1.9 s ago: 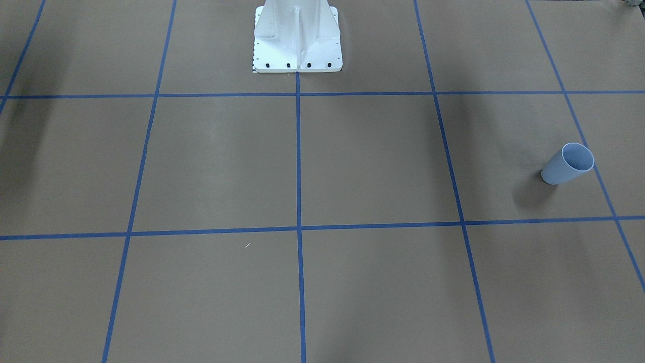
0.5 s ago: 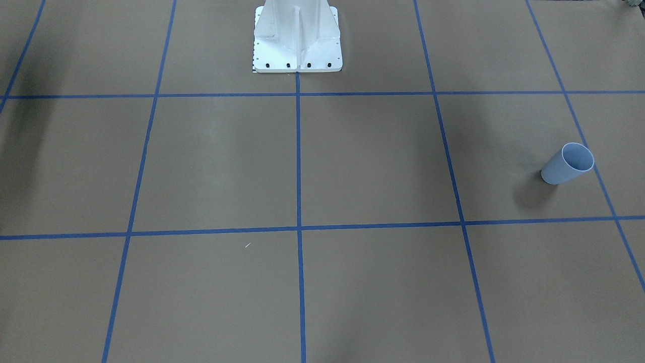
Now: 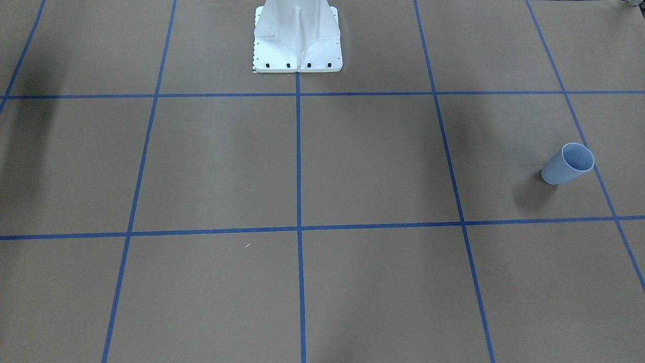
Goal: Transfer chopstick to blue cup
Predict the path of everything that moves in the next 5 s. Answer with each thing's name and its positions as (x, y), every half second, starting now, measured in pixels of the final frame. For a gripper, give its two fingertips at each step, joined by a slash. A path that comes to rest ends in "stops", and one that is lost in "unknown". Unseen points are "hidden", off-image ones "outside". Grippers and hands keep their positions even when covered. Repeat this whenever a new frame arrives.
blue cup: (567, 163) (567, 163) (567, 163) (567, 163) (566, 163) (557, 164) (537, 167) (454, 173) (387, 171) (344, 164) (301, 157)
robot's left gripper: outside outside/(621, 158) (622, 161)/(586, 158) (605, 162)/(572, 158) (581, 168)/(575, 168) (572, 165)/(570, 164) (555, 166)/(553, 166) (475, 180)/(473, 179) (363, 160)/(361, 160) (310, 153)/(307, 153) (311, 153)/(309, 154)

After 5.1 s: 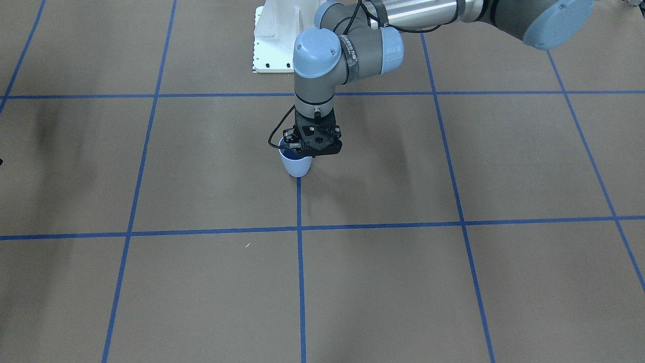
robot's left gripper: (311, 154)/(309, 154) (319, 147)/(297, 147) (395, 160)/(353, 155) (570, 209)/(522, 197) outside outside outside stops

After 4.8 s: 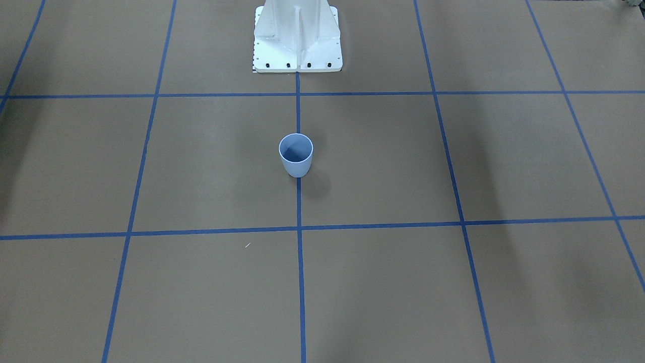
pink chopstick: hidden hidden hidden hidden (68, 163) (172, 150) (251, 142) (261, 146) (271, 150) (278, 152) (278, 151)
robot's right gripper: outside outside outside outside outside (149, 157)/(145, 156) (221, 146)/(218, 144) (242, 147)/(240, 145) (254, 146)/(251, 144) (264, 149)/(240, 136) (204, 172)/(156, 157)

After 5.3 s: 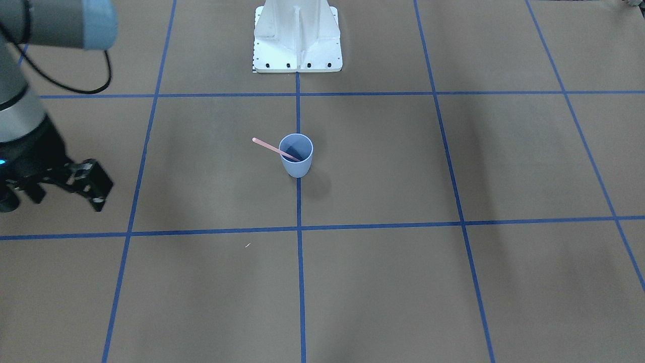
robot's right gripper: (97, 203)/(41, 196) outside outside outside stops

